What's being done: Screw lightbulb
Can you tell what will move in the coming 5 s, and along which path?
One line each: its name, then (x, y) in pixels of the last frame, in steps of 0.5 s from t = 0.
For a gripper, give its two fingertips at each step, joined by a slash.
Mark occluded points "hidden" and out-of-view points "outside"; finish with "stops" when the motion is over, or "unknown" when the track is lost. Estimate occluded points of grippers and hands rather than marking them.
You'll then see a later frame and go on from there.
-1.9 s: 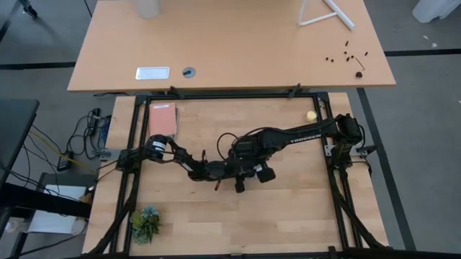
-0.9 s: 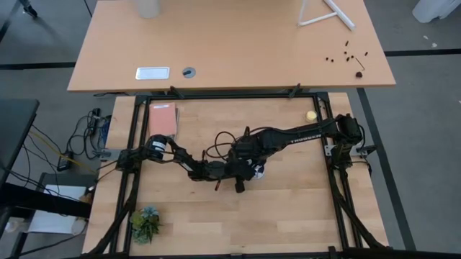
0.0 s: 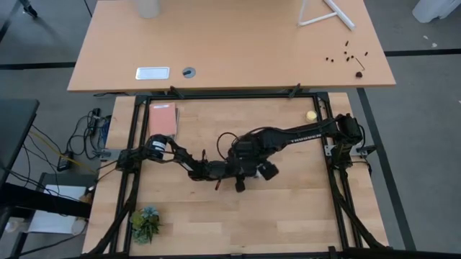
robot's right gripper: (259, 167)/(252, 156) (261, 168)/(251, 155) (251, 175)/(258, 159) (249, 171)/(261, 158) (249, 173)/(261, 160) (250, 172)/(260, 159) (254, 170)/(256, 159) (259, 162)/(248, 154) (263, 161)/(251, 152) (270, 169)/(264, 155) (267, 172)/(273, 161)

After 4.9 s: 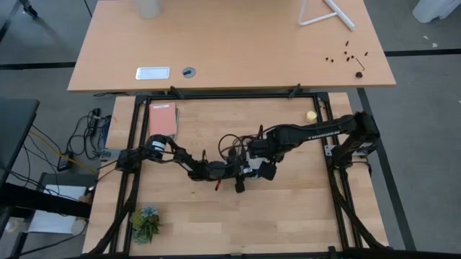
robot's right gripper: (268, 167)/(273, 156) (258, 171)/(265, 161) (254, 172)/(262, 163) (253, 169)/(261, 160) (251, 167)/(264, 154) (249, 165)/(261, 152) (248, 164)/(259, 151) (250, 159)/(261, 145) (249, 164)/(261, 150) (248, 168)/(259, 153) (252, 168)/(263, 155)

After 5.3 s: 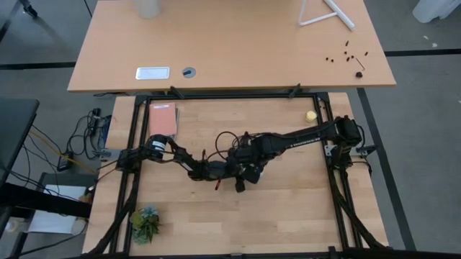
robot's right gripper: (253, 170)/(259, 157) (257, 170)/(252, 157) (261, 169)/(252, 157) (264, 170)/(260, 152) (260, 173)/(261, 155) (253, 172)/(261, 157) (248, 167)/(258, 153) stops

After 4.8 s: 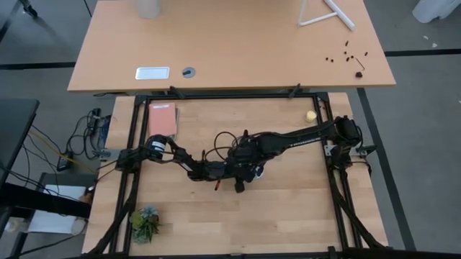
robot's right gripper: (250, 168)/(257, 158) (250, 170)/(256, 158) (255, 172)/(251, 159) (260, 165)/(251, 155) (262, 167)/(252, 154) (262, 168)/(257, 153) (276, 165)/(275, 151) (275, 169)/(277, 156) (267, 177)/(270, 166) (262, 178)/(266, 168) (253, 177)/(257, 166)

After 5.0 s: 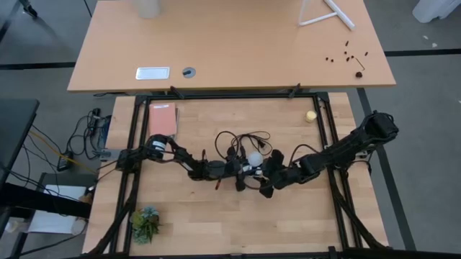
robot's right gripper: (253, 177)/(257, 166) (257, 166)/(263, 156) (259, 163)/(264, 154) (262, 171)/(267, 161) (258, 164)/(262, 154) (261, 168)/(265, 159) (262, 162)/(266, 152) (257, 171)/(260, 160) (265, 160)/(271, 150) (257, 168)/(261, 158) (251, 169)/(255, 159)

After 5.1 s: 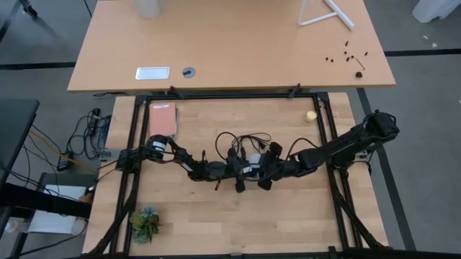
robot's left gripper: (254, 163)/(256, 170) (254, 163)/(256, 170) (254, 163)/(256, 170) (254, 163)/(256, 170) (254, 163)/(256, 170) (254, 163)/(256, 170) (255, 165)/(256, 173) (254, 164)/(256, 177) (247, 165)/(252, 175) (243, 158)/(248, 167) (242, 154)/(247, 162)
robot's right gripper: (252, 169)/(256, 159) (265, 164)/(270, 154) (257, 166)/(260, 156) (261, 166)/(264, 156) (253, 165)/(257, 156) (252, 164)/(256, 156) (252, 162)/(255, 155) (259, 164)/(262, 158) (263, 166)/(266, 159) stops

